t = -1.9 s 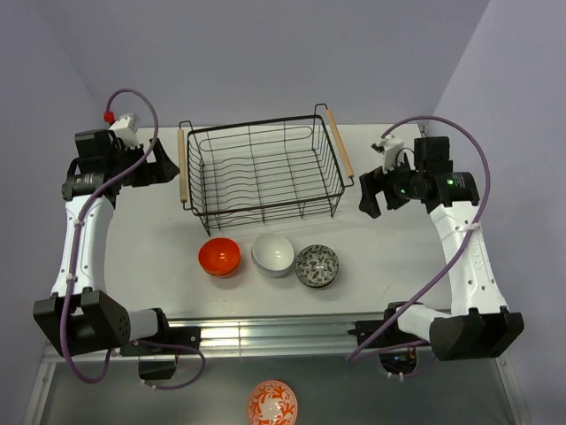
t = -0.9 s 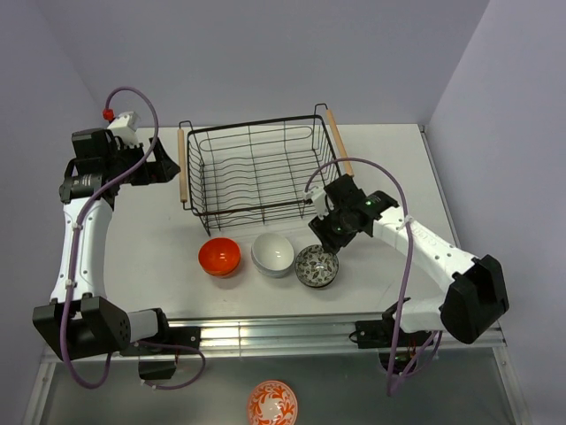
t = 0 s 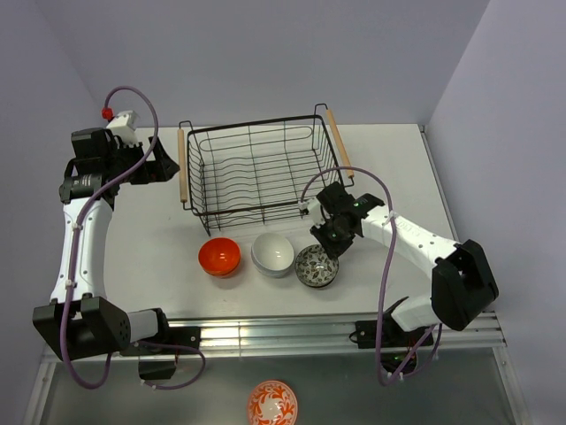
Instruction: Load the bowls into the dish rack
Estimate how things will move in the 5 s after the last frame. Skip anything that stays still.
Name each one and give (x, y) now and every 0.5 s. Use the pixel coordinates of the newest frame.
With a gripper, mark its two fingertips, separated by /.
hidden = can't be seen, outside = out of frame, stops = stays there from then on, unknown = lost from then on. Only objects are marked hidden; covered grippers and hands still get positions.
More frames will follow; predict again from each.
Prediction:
floral patterned bowl with pink outside: (317, 266) (317, 267) (313, 233) (306, 176) (298, 172) (295, 173) (295, 173) (295, 173) (289, 170) (271, 158) (233, 146)
robot's left gripper: (150, 169)/(178, 167) (150, 169)/(178, 167) (156, 137)/(182, 141) (248, 145)/(260, 157) (274, 170)/(286, 176) (281, 176)/(289, 177) (283, 176)/(290, 176) (283, 177)/(290, 176) (278, 174)/(287, 173) (258, 164)/(271, 161) (221, 148)/(242, 148)
robot's right gripper: (330, 257)/(333, 254) (330, 255)/(330, 255) (326, 213)/(326, 213) (317, 157)/(317, 157) (310, 158)/(310, 158) (307, 160)/(307, 160) (306, 160)/(306, 160) (299, 163)/(306, 158) (291, 170)/(311, 153) (297, 165)/(319, 149) (310, 156)/(334, 143)

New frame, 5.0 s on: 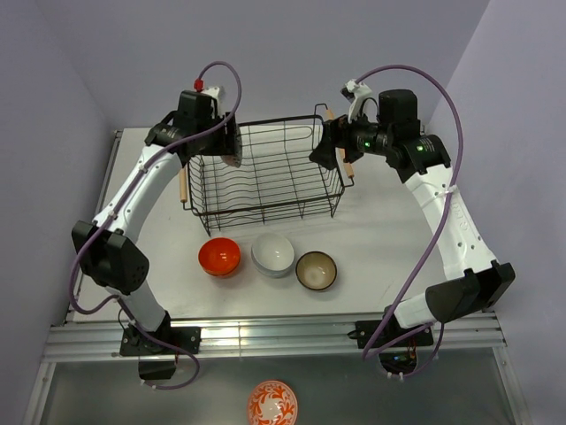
floral patterned bowl with pink outside: (230, 145) (227, 156) (228, 162) (229, 166) (230, 167) (231, 167) (231, 167) (230, 167) (231, 169) (229, 170) (226, 169)
robot's left gripper: (219, 149)/(239, 148) (213, 155)/(235, 158) (211, 162)/(231, 168) (212, 163)/(230, 170) (212, 164)/(229, 172) (209, 163)/(226, 171) (207, 163)/(224, 171) (206, 165)/(226, 175) (210, 168)/(234, 179) stops
robot's right gripper: (311, 156)/(334, 143) (312, 159)/(335, 146) (313, 164)/(336, 151) (313, 165)/(336, 152) (313, 168)/(335, 156) (313, 170)/(336, 157) stops

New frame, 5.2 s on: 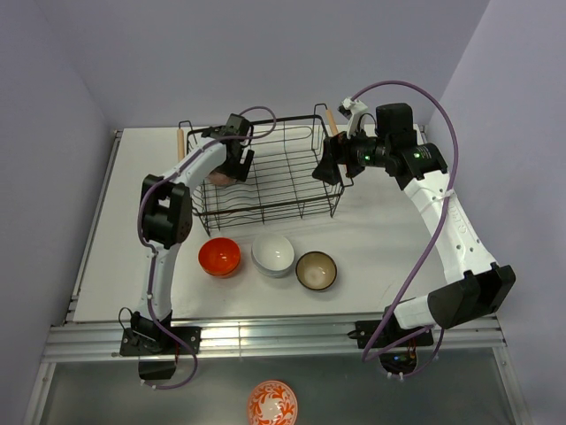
dark brown bowl with tan inside: (316, 270) (316, 270) (316, 270) (316, 270) (316, 270) (316, 270) (316, 272) (320, 249) (324, 198) (317, 189) (311, 182)
robot's left gripper: (211, 173)/(237, 182) (221, 165)/(248, 173) (225, 159)/(247, 167) (239, 150)/(260, 160) (224, 129)/(246, 138) (222, 136)/(244, 144) (222, 138)/(244, 145) (223, 142)/(246, 151) (259, 157)/(274, 167) (284, 169)/(297, 177) (289, 179)/(303, 183)
robot's right gripper: (313, 174)/(335, 160) (314, 177)/(335, 164) (318, 178)/(339, 166) (346, 214)/(356, 207) (337, 257)/(343, 249) (324, 262)/(331, 254) (326, 268)/(330, 262) (329, 253)/(329, 253) (334, 184)/(335, 183) (325, 177)/(326, 176) (322, 175)/(323, 175)

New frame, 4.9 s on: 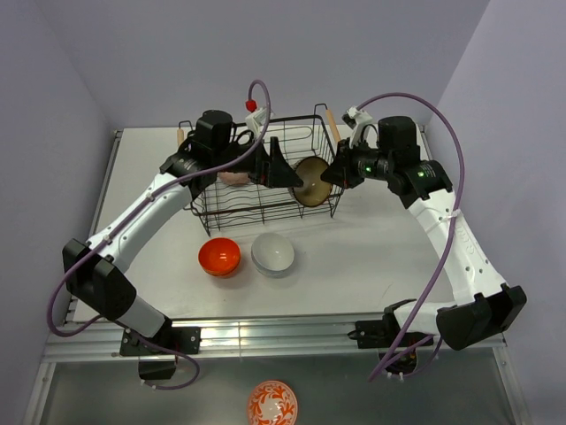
dark brown bowl with tan inside: (311, 182) (307, 182) (306, 182) (288, 178) (266, 174) (230, 166) (225, 177) (225, 185) (224, 189) stops
robot's left gripper: (289, 178)/(303, 183) (293, 182)/(304, 184) (296, 184)/(305, 184) (290, 188)/(301, 187) (253, 179)/(270, 175) (216, 168)/(239, 166) (212, 177)/(234, 180) (209, 183)/(230, 189) (208, 185)/(228, 192) (209, 189)/(228, 196) (207, 188)/(230, 198)
robot's right gripper: (322, 175)/(323, 175) (318, 176)/(319, 176) (317, 175)/(318, 175) (306, 173)/(320, 166) (304, 174)/(324, 164) (308, 173)/(329, 163) (309, 173)/(331, 163) (310, 175)/(332, 165) stops

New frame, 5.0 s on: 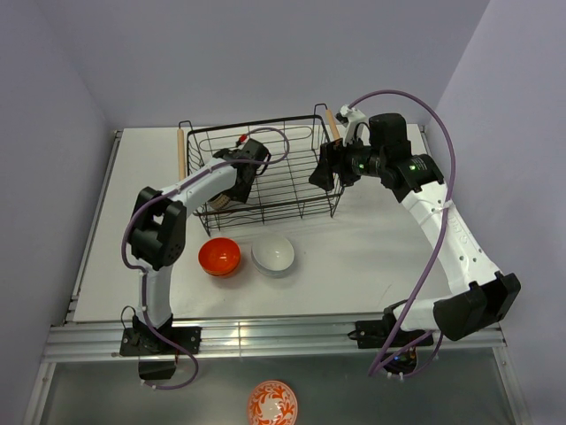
dark brown bowl with tan inside: (225, 193) (226, 195) (226, 195) (226, 195) (226, 195) (227, 195) (230, 196) (230, 197) (232, 197) (235, 198) (236, 198)
robot's left gripper: (207, 188)/(231, 198) (209, 191)/(235, 202) (209, 191)/(235, 202) (207, 191)/(234, 202) (211, 192)/(237, 203) (209, 193)/(236, 204) (213, 193)/(240, 205) (212, 194)/(238, 206) (215, 187)/(239, 203) (217, 185)/(242, 201) (210, 144)/(237, 154)
robot's right gripper: (310, 179)/(332, 169) (311, 179)/(332, 169) (311, 179)/(332, 168) (311, 177)/(332, 166) (310, 178)/(332, 166) (310, 178)/(331, 166) (310, 178)/(331, 166) (310, 178)/(331, 165) (310, 179)/(331, 165) (311, 181)/(331, 169) (321, 200)/(328, 193)

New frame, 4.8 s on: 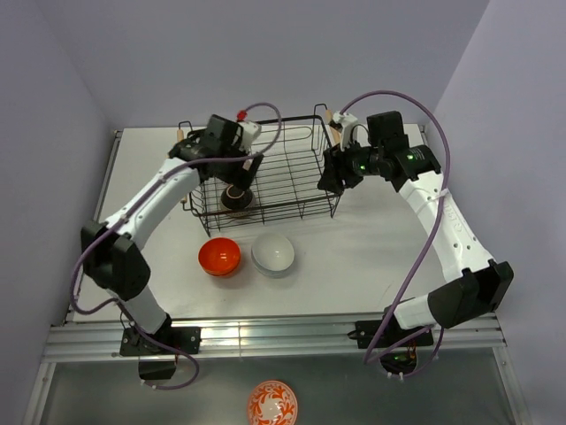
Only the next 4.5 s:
white bowl: (272, 253) (272, 253) (272, 253) (272, 253) (272, 253) (274, 247) (275, 238) (278, 228) (284, 216) hidden
robot's left gripper: (224, 170)/(250, 183) (209, 138)/(232, 147) (209, 146)/(229, 152) (209, 146)/(229, 152) (209, 148)/(228, 153) (210, 149)/(228, 153) (211, 154)/(229, 156) (231, 165)/(250, 173) (242, 177)/(261, 187) (259, 186)/(279, 196)
robot's right gripper: (318, 186)/(330, 177) (303, 245)/(306, 237) (276, 265)/(277, 258) (265, 273)/(268, 261) (265, 271)/(267, 264) (265, 267)/(265, 267) (268, 260)/(268, 260) (275, 244)/(275, 244) (287, 231)/(287, 231) (289, 228)/(289, 228)

